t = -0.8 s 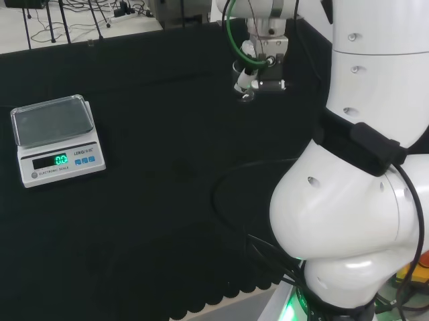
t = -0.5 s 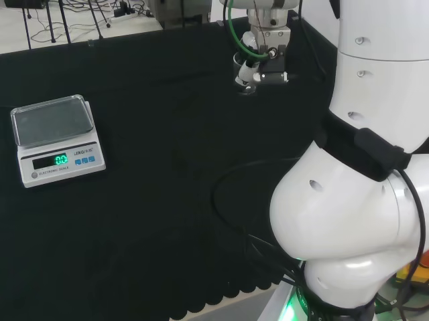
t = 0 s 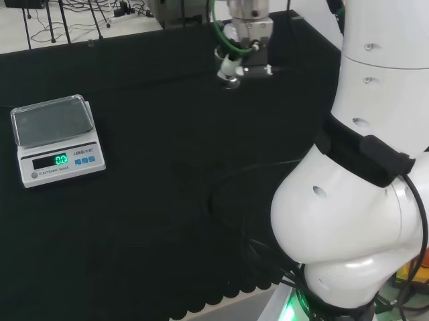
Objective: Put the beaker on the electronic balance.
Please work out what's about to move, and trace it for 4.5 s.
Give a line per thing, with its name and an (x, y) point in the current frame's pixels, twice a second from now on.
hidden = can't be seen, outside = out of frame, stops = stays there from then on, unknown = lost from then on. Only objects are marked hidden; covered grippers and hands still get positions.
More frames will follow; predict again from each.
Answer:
clear glass beaker: (228, 68) (175, 70) (122, 72) (82, 81) (61, 91) (55, 96) (55, 98) (54, 100) (52, 103) (54, 106)
robot's hand: (224, 70) (170, 70) (113, 71) (73, 80) (51, 97) (45, 91) (45, 94) (43, 101) (40, 105) (50, 111)

